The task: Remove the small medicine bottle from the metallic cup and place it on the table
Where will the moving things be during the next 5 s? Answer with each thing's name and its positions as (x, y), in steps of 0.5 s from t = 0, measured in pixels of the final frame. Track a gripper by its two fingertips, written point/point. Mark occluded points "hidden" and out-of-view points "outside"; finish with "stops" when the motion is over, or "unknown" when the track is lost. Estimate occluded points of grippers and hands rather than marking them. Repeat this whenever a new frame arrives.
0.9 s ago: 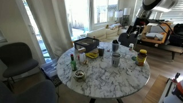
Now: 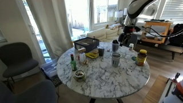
gripper: (126, 44)/(121, 46) (125, 44)/(124, 46) (124, 42)/(126, 45) (122, 44)/(126, 47) (121, 47)/(126, 51) (119, 50)/(122, 53) (117, 52)/(120, 55) (115, 55)/(118, 57) (114, 56)/(116, 59) (113, 58)/(115, 60) (113, 57)/(115, 58)

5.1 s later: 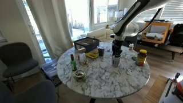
small medicine bottle with white cap: hidden (120, 49) (120, 49) (116, 52) (103, 53) (98, 56) (96, 61) (93, 65) (92, 66) stops
gripper: (114, 56)/(115, 58) (120, 45)/(122, 46) (119, 46)/(123, 47) (116, 46)/(119, 48) (102, 47)/(102, 48) (100, 48)/(100, 50) (94, 52)/(94, 54) (93, 60)/(93, 62) (93, 60)/(92, 62) (92, 60)/(92, 62) (91, 52)/(89, 57)

